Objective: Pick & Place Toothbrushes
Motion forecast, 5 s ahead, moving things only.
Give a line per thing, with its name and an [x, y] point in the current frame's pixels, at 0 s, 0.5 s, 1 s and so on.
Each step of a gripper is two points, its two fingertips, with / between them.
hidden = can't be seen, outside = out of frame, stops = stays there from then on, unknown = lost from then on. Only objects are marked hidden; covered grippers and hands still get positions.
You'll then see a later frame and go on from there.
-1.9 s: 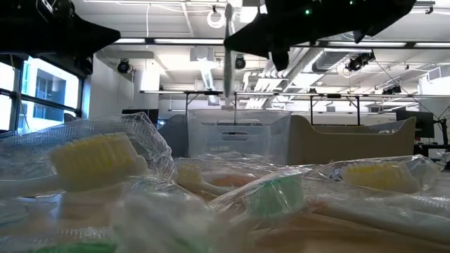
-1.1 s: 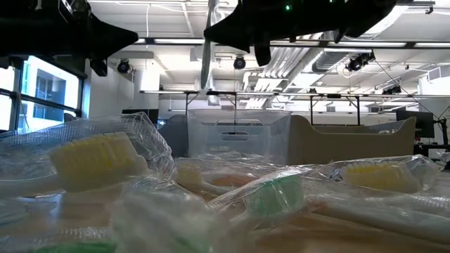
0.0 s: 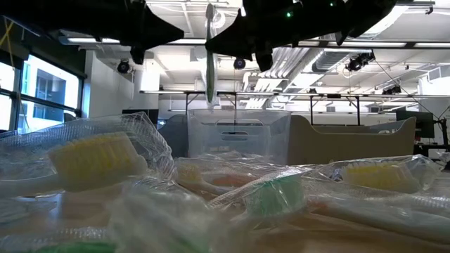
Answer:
wrapped green and white toothbrush: [210, 53] [210, 53] [211, 54] [211, 55] [213, 59] [214, 62] [215, 63] [215, 65] [214, 63] [210, 53] [173, 68]
robot's left gripper: [185, 34]/[185, 34] [189, 40]/[189, 40] [197, 43]/[196, 35] [197, 40]/[196, 32] [210, 39]/[209, 30] [230, 42]/[229, 33] [228, 51]/[228, 42] [228, 48]/[228, 47] [228, 44]/[228, 43] [221, 29]/[221, 28] [183, 55]/[183, 54]
robot's right gripper: [208, 45]/[208, 45] [208, 45]/[208, 46] [209, 45]/[209, 46] [209, 46]/[209, 46] [210, 53]/[211, 53] [211, 56]/[211, 56] [212, 57]/[212, 57] [212, 57]/[212, 57] [208, 51]/[212, 56] [235, 24]/[241, 36] [247, 26]/[252, 37]

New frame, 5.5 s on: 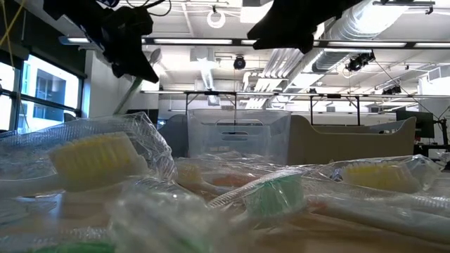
wrapped green and white toothbrush: [137, 82] [141, 92] [141, 107] hidden hidden hidden hidden hidden hidden hidden hidden
robot's left gripper: [157, 81]/[157, 81] [157, 101]/[157, 101] [154, 118]/[155, 117] [160, 114]/[161, 111] [182, 73]/[182, 71] [194, 55]/[194, 55] [187, 61]/[187, 61] stops
robot's right gripper: [249, 36]/[254, 45] [250, 44]/[256, 53] [254, 57]/[261, 66] [254, 57]/[261, 66] [254, 57]/[260, 65] [254, 57]/[260, 65] [254, 57]/[260, 65] [254, 57]/[260, 65] [254, 56]/[260, 64] [251, 52]/[257, 61] [251, 30]/[253, 44]

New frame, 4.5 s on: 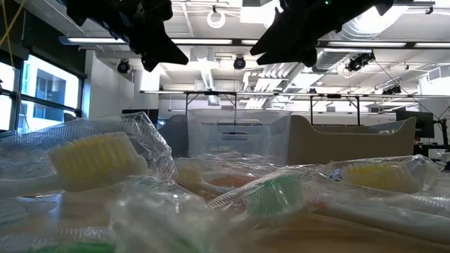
robot's right gripper: [251, 52]/[257, 61] [251, 30]/[253, 44] [271, 46]/[275, 57] [307, 27]/[304, 44] [367, 62]/[379, 74] outside outside outside outside outside outside

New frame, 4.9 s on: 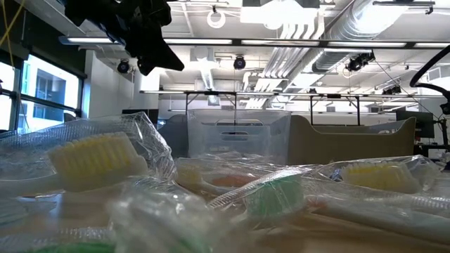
wrapped orange and white toothbrush: hidden hidden hidden hidden [422, 134] [399, 125] [349, 94] [283, 49] [243, 32] [240, 55] [238, 77]
robot's right gripper: outside outside outside outside [426, 138]/[427, 138] [378, 128]/[378, 129] [320, 74]/[320, 75] [251, 22]/[251, 23] [240, 19]/[240, 20] [233, 36]/[234, 37] [234, 66]/[234, 67]

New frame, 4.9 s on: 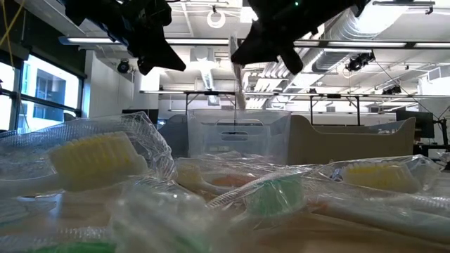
wrapped orange and white toothbrush: [238, 74] [237, 89] [239, 102] [244, 110] [242, 140] [240, 158] stops
robot's left gripper: [184, 69]/[184, 69] [184, 69]/[184, 69] [184, 69]/[184, 69] [184, 69]/[184, 69] [183, 70]/[183, 70] [183, 70]/[183, 70] [184, 69]/[184, 69] [187, 64]/[187, 64] [185, 58]/[185, 58] [177, 48]/[177, 48] [147, 28]/[147, 28]
robot's right gripper: [233, 61]/[234, 61] [232, 81]/[232, 82] [233, 92]/[234, 92] [238, 99]/[239, 100] [235, 97]/[241, 103] [234, 76]/[237, 80] [228, 61]/[229, 61] [228, 40]/[228, 41] [245, 6]/[245, 6] [257, 30]/[257, 31] [267, 50]/[267, 50]

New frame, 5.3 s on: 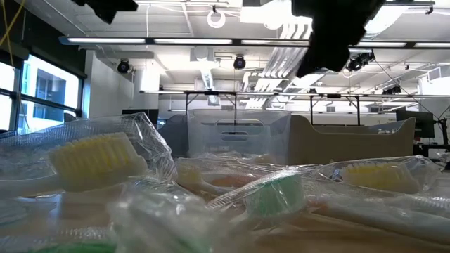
wrapped blue and white toothbrush: hidden hidden hidden hidden hidden hidden hidden hidden [365, 116] [329, 63] [335, 82]
robot's left gripper: [137, 6]/[137, 6] outside [133, 0]/[133, 0] [133, 2]/[133, 2] stops
robot's right gripper: [298, 76]/[298, 76] [339, 93]/[339, 93] [362, 98]/[362, 99] [370, 115]/[361, 118] [378, 152]/[370, 151] [394, 179]/[384, 176] [396, 183]/[389, 181] [406, 181]/[405, 181] [391, 111]/[391, 111] [357, 62]/[357, 62] [359, 77]/[359, 77]

